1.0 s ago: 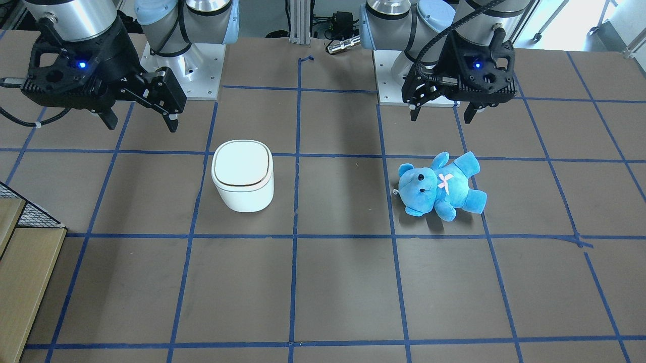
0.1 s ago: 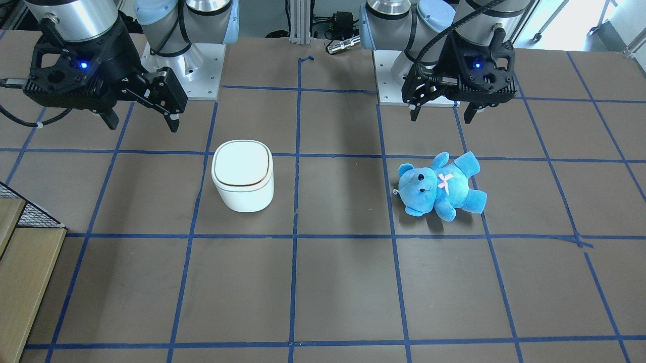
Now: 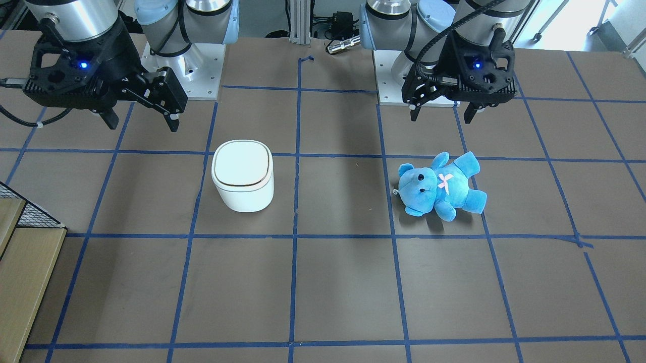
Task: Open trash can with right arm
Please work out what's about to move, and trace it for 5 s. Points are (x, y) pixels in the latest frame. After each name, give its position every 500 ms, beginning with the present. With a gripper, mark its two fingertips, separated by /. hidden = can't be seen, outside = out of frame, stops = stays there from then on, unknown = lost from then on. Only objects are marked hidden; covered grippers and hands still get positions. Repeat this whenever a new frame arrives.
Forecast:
robot's right gripper: (174, 129)/(118, 126) (174, 128)/(118, 125) (163, 132)/(127, 130) (154, 132)/(154, 132) (195, 131)/(195, 131) (220, 144)/(220, 144) (228, 156)/(228, 157) (232, 162)/(231, 162) (233, 165)/(233, 165) (233, 163)/(233, 163) (238, 151)/(218, 152)

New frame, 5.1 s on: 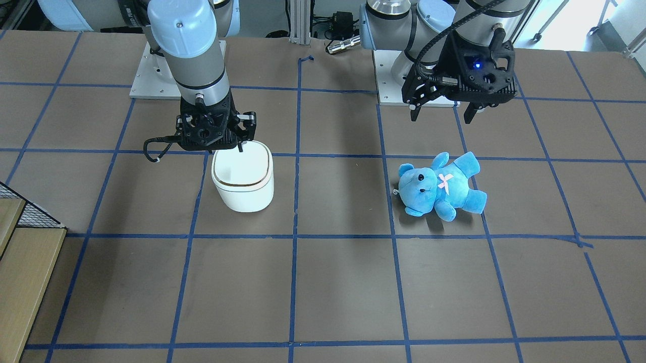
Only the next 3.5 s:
robot's right gripper: (239, 148)/(214, 150) (217, 130)/(166, 130) (189, 130)/(134, 128) stops

